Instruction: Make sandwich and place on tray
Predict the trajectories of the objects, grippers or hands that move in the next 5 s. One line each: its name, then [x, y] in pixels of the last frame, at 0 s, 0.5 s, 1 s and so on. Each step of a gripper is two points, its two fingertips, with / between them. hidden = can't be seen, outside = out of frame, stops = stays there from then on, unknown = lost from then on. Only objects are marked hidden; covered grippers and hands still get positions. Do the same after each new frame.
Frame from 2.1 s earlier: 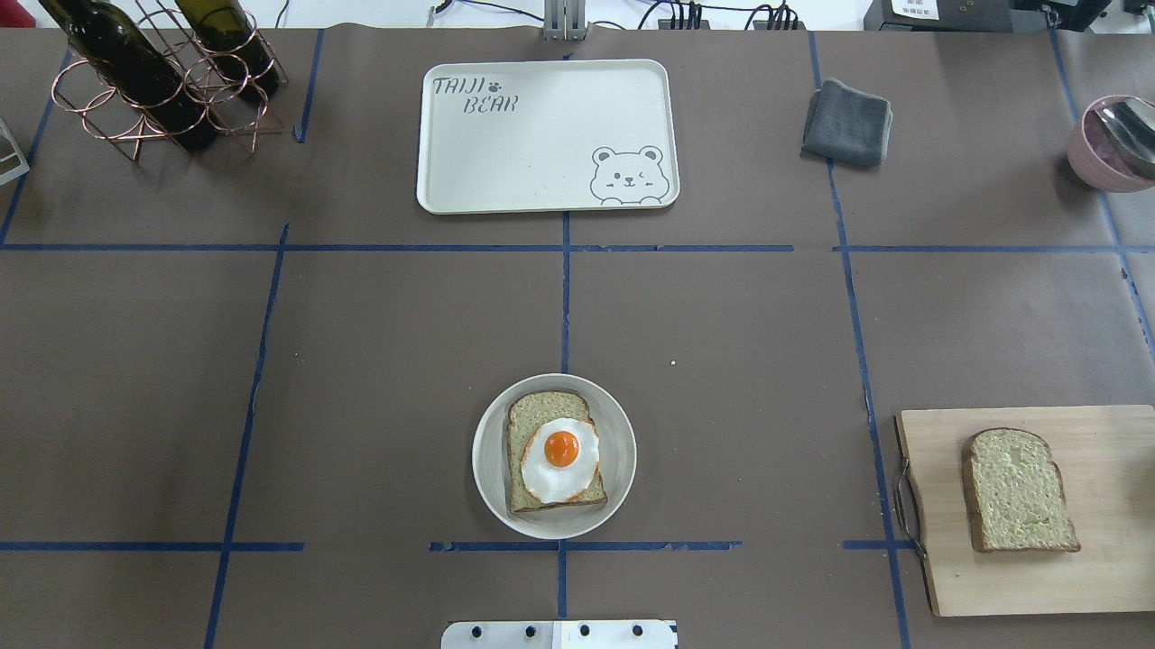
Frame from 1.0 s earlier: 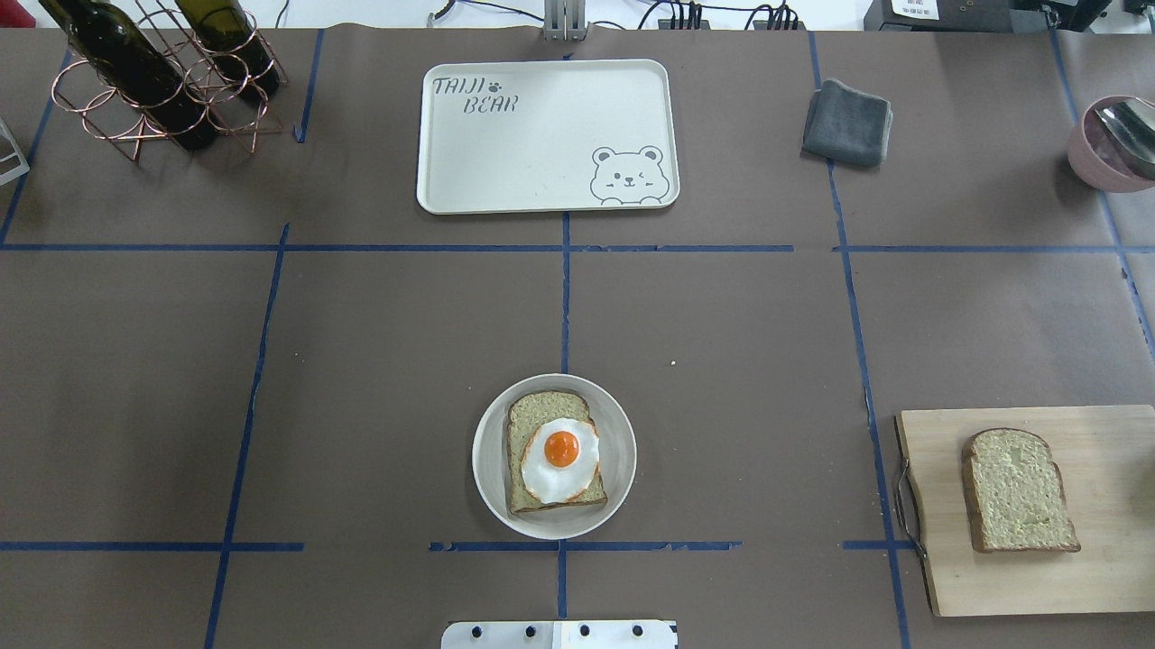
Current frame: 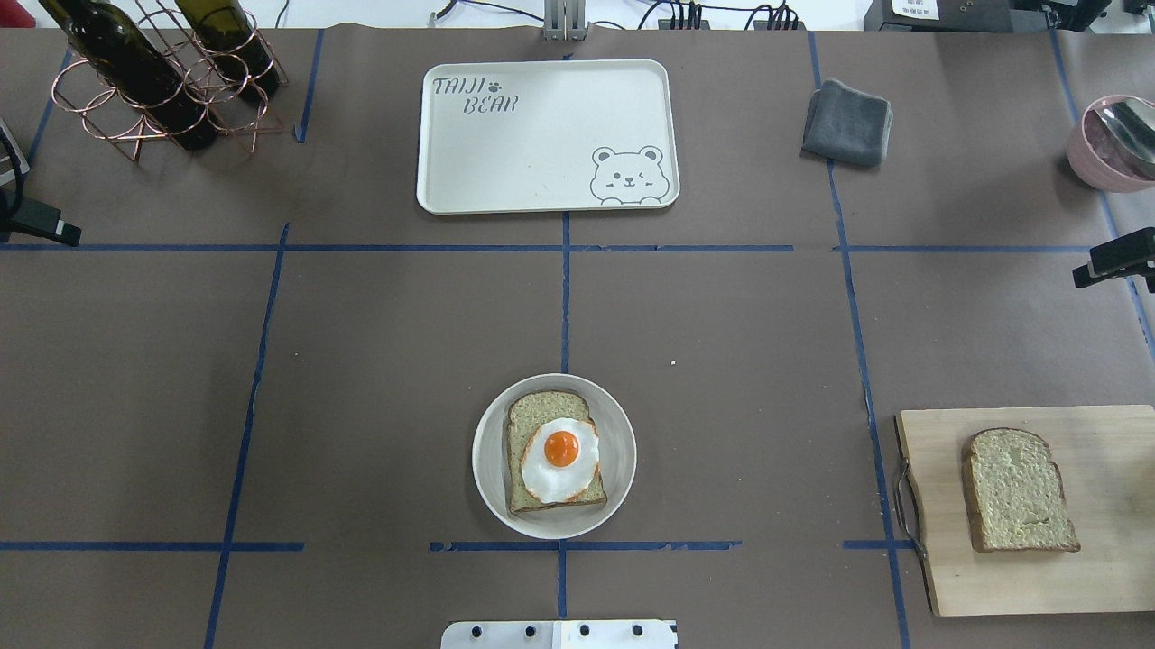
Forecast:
plain bread slice: [1020, 490] [1020, 490] [1020, 490] [1020, 490] [1020, 490] [1020, 490] [1020, 490] [1029, 490] [1026, 487] [987, 473] [949, 458]
robot's left gripper: [9, 234]/[73, 239] [84, 246]/[146, 246] [143, 253]/[204, 251] [156, 251]/[217, 249] stops
robot's right gripper: [1079, 280]/[1146, 285] [1057, 362]/[1122, 369] [1054, 401]/[1116, 405] [1017, 422]/[1079, 428] [1025, 457]/[1088, 462] [1036, 481]/[1094, 484] [1036, 490]/[1079, 492] [1043, 492]/[1067, 493] [1049, 492]/[1057, 492] [1037, 483]/[1044, 483] [981, 449]/[985, 449]

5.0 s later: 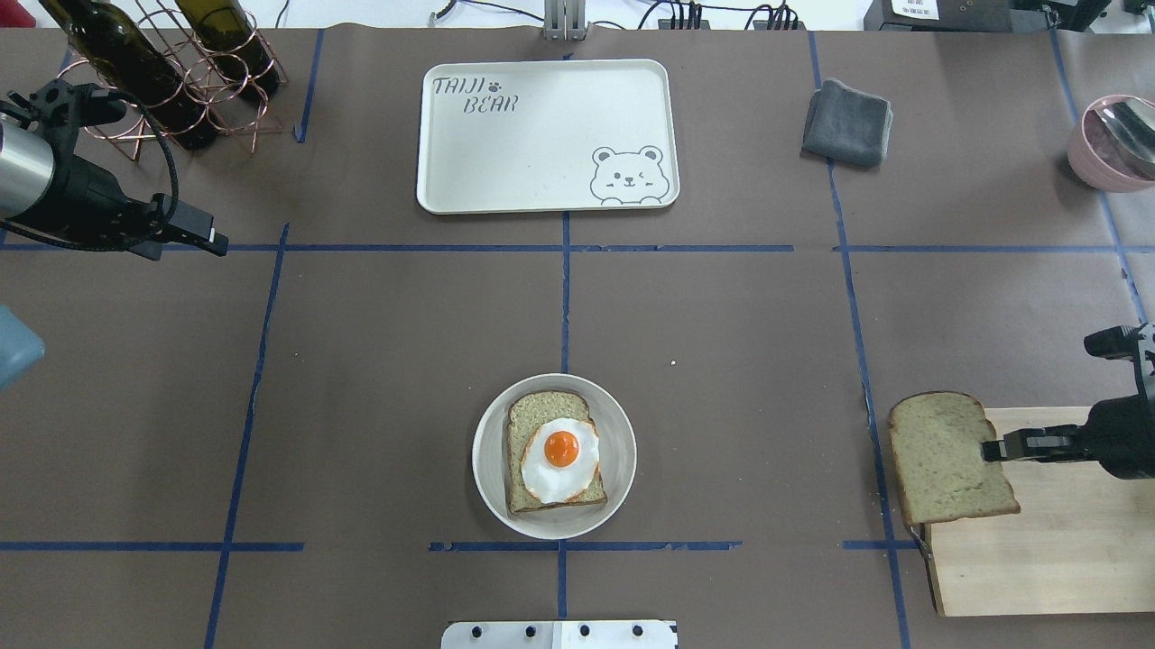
plain bread slice: [949, 458] [788, 413] [643, 401] [555, 447] [555, 452] stops
robot's left gripper: [163, 253]/[223, 249] [162, 254]/[223, 250] [164, 254]/[224, 251] [166, 256]/[225, 253] [183, 261]/[241, 259] [259, 283]/[317, 277] [357, 353]/[418, 340] [432, 435]/[485, 422] [471, 477]/[503, 470] [477, 476]/[499, 472] [488, 474]/[492, 474]
robot's right gripper: [981, 449]/[985, 449] [830, 384]/[834, 385] [661, 399]/[665, 400] [591, 447]/[596, 448] [590, 445]/[597, 446] [582, 398]/[637, 411] [642, 326]/[710, 350] [712, 300]/[787, 313] [730, 294]/[805, 303] stops

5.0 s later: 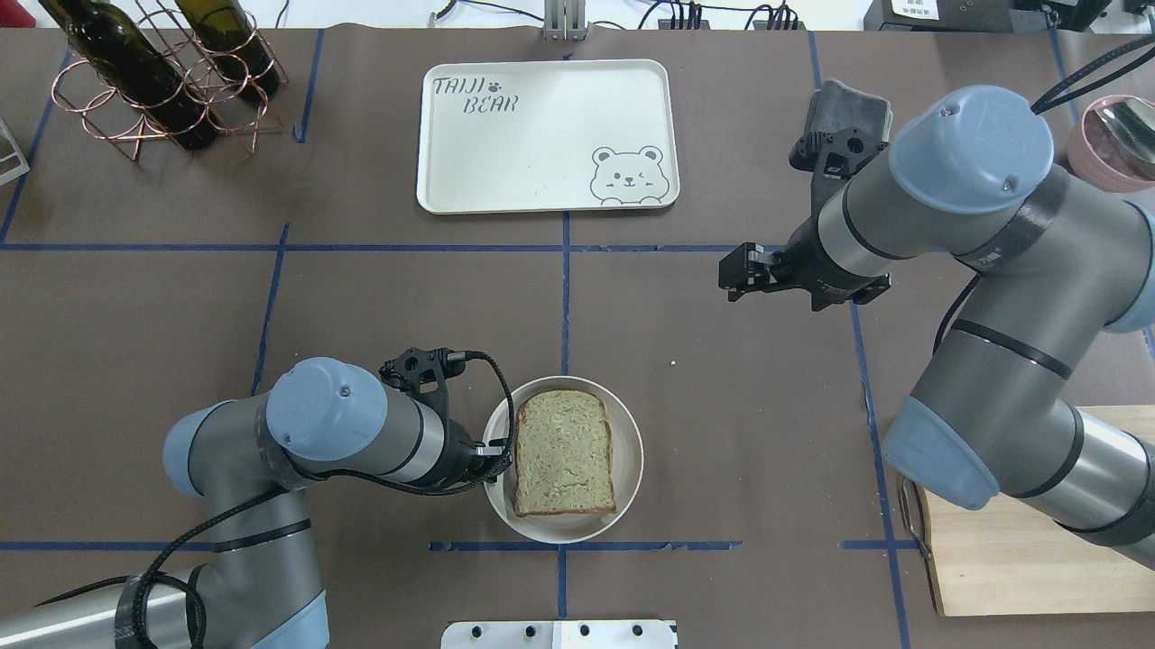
plain bread slice: [563, 452] [574, 438] [586, 371] [597, 298] [578, 217] [558, 136] [551, 112] stops
round white plate: [561, 458] [569, 445] [582, 379] [595, 307] [576, 230] [556, 153] [548, 131] stops
bread slice with fried egg: hidden [572, 440] [583, 377] [595, 307] [576, 231] [556, 155] [549, 132] stops
robot's left gripper: [488, 474]/[492, 474] [493, 459]/[496, 458] [501, 420]/[504, 419] [520, 345]/[523, 343] [534, 259]/[536, 256] [511, 196]/[513, 194] [507, 172]/[508, 170] [513, 177]/[514, 175] [513, 188]/[521, 171] [490, 185]/[503, 163] [423, 217]/[450, 188]
robot's right gripper: [733, 294]/[809, 302] [770, 302]/[846, 305] [818, 310]/[894, 306] [881, 306]/[958, 297] [966, 291]/[1041, 276] [1014, 275]/[1087, 260] [1019, 272]/[1092, 256] [1018, 270]/[1091, 254] [1018, 266]/[1091, 251] [1023, 262]/[1097, 247] [1054, 251]/[1129, 237]

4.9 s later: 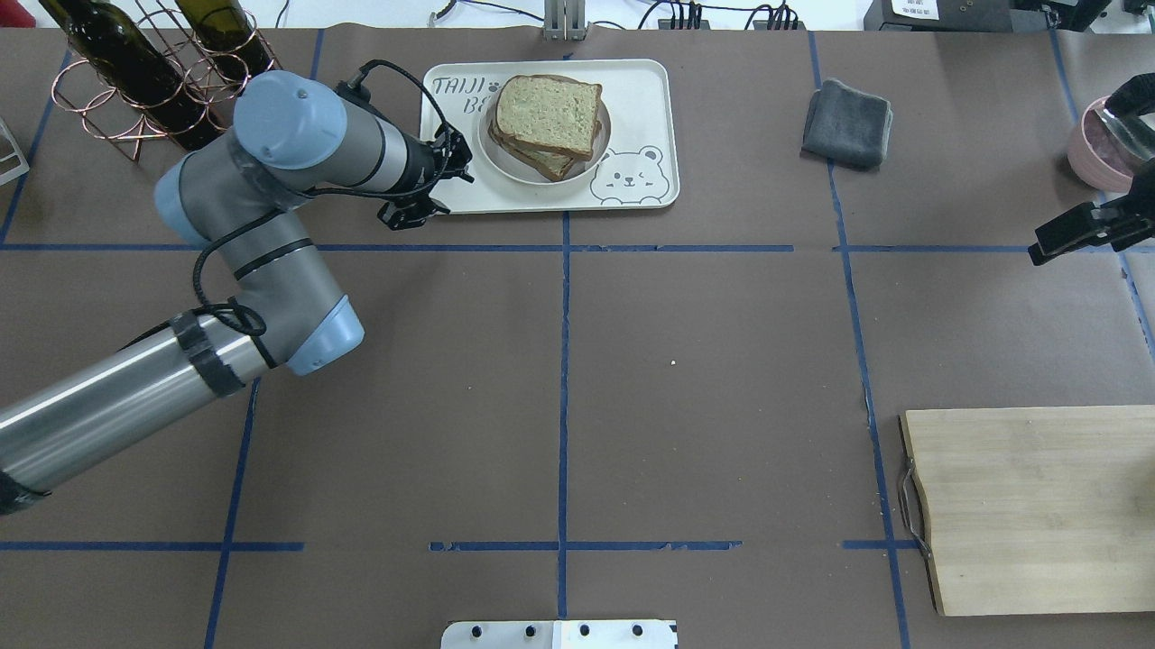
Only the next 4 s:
robot's left gripper: [449, 204]/[467, 180] [346, 233]/[406, 196] [201, 200]/[275, 191] outside/[76, 195] outside outside outside stops
robot's right gripper: [1037, 257]/[1111, 244] [1121, 235]/outside outside outside outside outside outside outside outside

